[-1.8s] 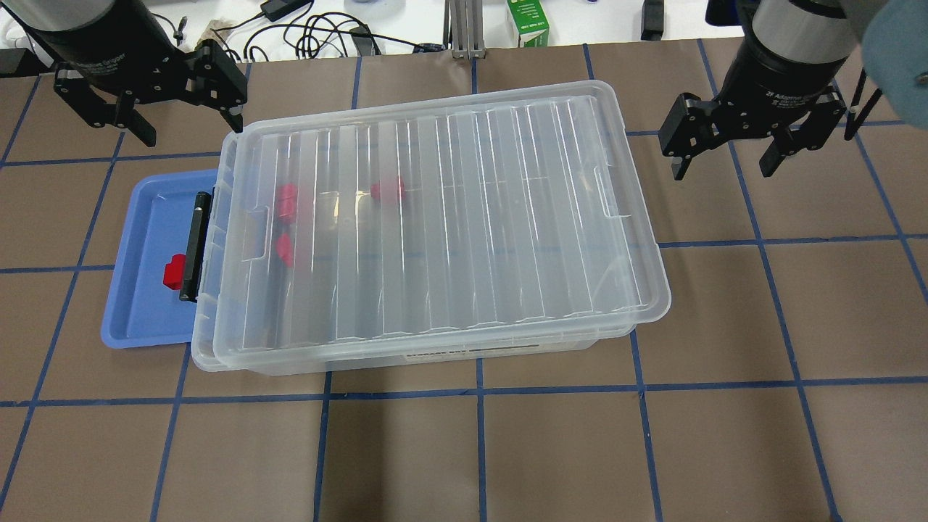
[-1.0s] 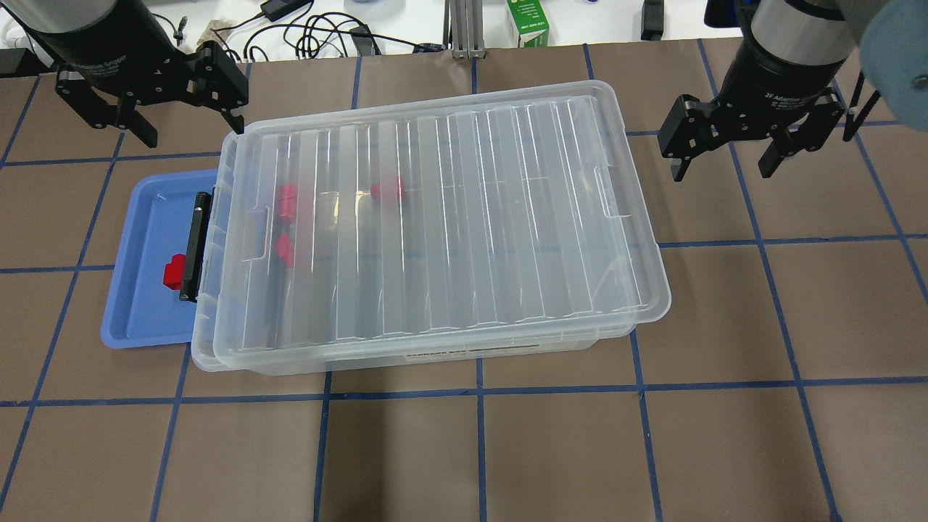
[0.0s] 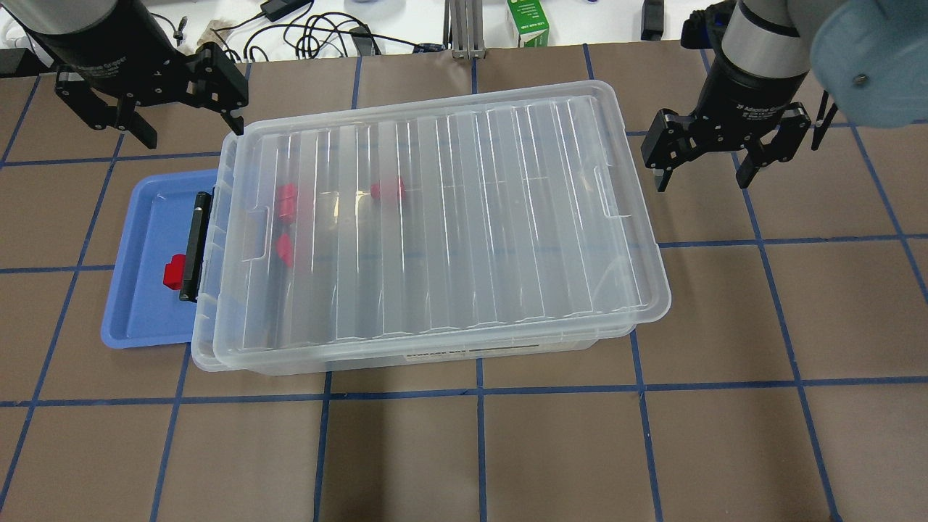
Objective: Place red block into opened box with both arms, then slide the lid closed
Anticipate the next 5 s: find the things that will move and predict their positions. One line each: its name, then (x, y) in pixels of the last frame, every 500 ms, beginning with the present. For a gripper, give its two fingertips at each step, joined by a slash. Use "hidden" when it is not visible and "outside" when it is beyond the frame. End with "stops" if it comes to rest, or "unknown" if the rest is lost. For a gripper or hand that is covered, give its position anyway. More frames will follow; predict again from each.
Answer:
clear plastic lid: (432, 219) (432, 219) (432, 219) (433, 218) (443, 217) (459, 215) (476, 214) (493, 212) (516, 211) (544, 211) (561, 210)
red block: (175, 271) (175, 271) (175, 271) (175, 271) (175, 271) (175, 271) (175, 271) (175, 271) (174, 271) (172, 270) (139, 251)
robot's left gripper: (158, 142)/(238, 128) (158, 142)/(238, 129) (157, 142)/(237, 129) (155, 141)/(235, 129) (125, 152)/(199, 143) (107, 181)/(168, 176) (102, 243)/(153, 240) (130, 278)/(178, 272) (146, 285)/(191, 278) (166, 286)/(183, 282) (139, 265)/(157, 262)
robot's right gripper: (662, 185)/(738, 183) (638, 164)/(705, 160) (610, 162)/(671, 158) (611, 164)/(669, 158) (626, 160)/(685, 155) (645, 156)/(705, 153) (665, 153)/(726, 151) (682, 151)/(744, 148) (711, 148)/(774, 144) (738, 149)/(801, 145) (749, 149)/(813, 144)

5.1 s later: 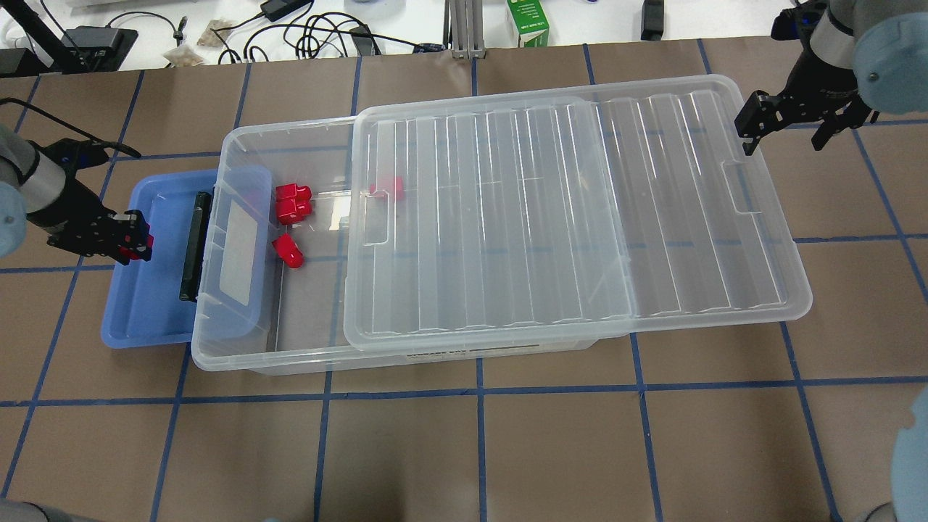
red block: (132, 246) (125, 211) (194, 224) (270, 243) (288, 261) (309, 280) stops
robot's left gripper: (132, 262)/(151, 258) (115, 226)/(137, 222) (214, 214)/(237, 211) (268, 251)/(290, 249) (283, 269)/(303, 267) (283, 272)/(308, 270) (276, 266)/(309, 263) (241, 219)/(300, 212) (195, 160)/(270, 156) (181, 151)/(260, 145) (156, 150)/(236, 143)
robot's right gripper: (750, 149)/(814, 144) (750, 144)/(815, 139) (764, 134)/(839, 127) (768, 144)/(846, 137) (769, 145)/(847, 138) (768, 147)/(845, 141) (768, 151)/(845, 144) (771, 152)/(847, 146) (797, 159)/(870, 154) (796, 170)/(864, 165) (794, 197)/(859, 194)

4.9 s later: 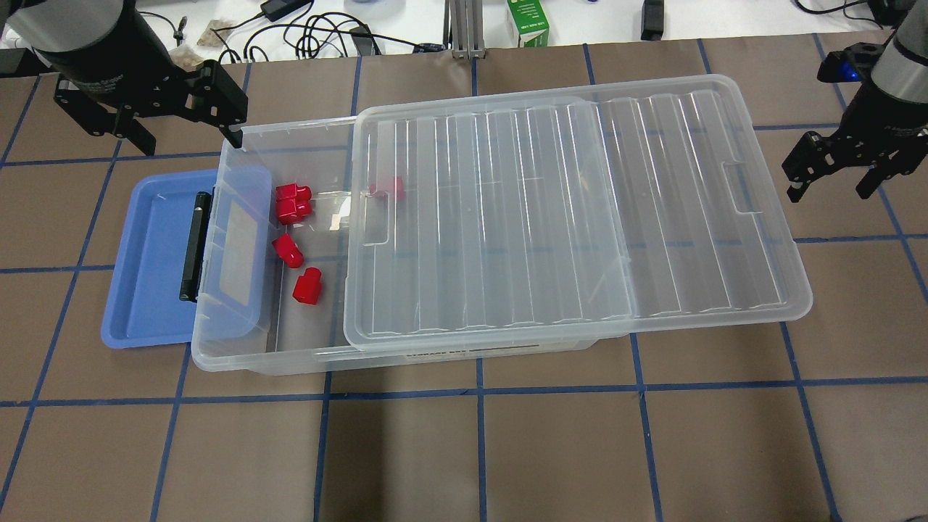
clear plastic lid: (563, 210) (563, 210) (562, 210) (550, 213) (519, 215) (488, 216) (456, 217) (434, 220) (428, 220) stops
robot's left gripper: (157, 149)/(237, 141) (158, 157)/(238, 149) (158, 162)/(238, 153) (160, 163)/(240, 155) (161, 164)/(240, 156) (153, 170)/(234, 163) stops
robot's right gripper: (795, 194)/(860, 191) (788, 207)/(852, 205) (778, 210)/(842, 207) (763, 217)/(826, 215) (730, 216)/(794, 214) (695, 216)/(760, 215) (668, 217)/(733, 217) (651, 220)/(715, 219) (646, 221)/(711, 220) (646, 219)/(711, 218) (658, 188)/(727, 186)

